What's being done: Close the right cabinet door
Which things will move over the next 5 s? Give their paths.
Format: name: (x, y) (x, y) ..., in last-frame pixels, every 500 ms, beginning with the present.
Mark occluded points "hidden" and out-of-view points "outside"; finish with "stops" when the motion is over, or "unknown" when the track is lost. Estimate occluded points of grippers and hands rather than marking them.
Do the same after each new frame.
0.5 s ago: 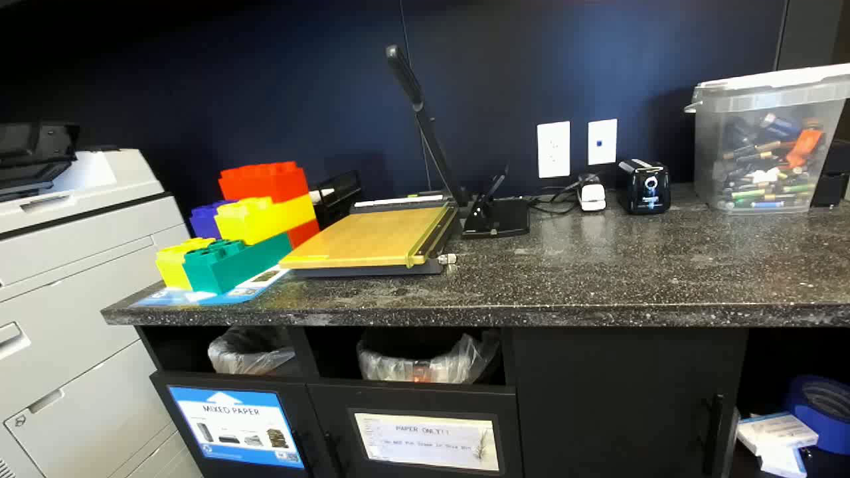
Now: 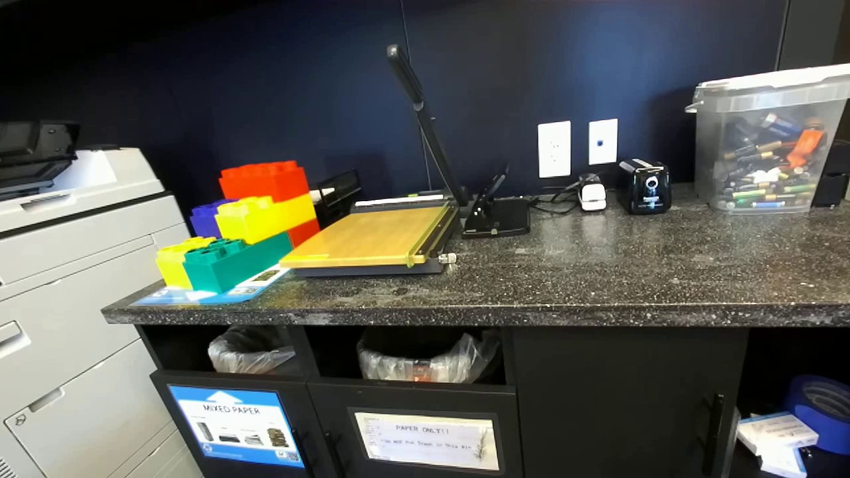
black cabinet door: hidden hidden hidden hidden hidden hidden hidden hidden hidden (809, 415) (793, 405)

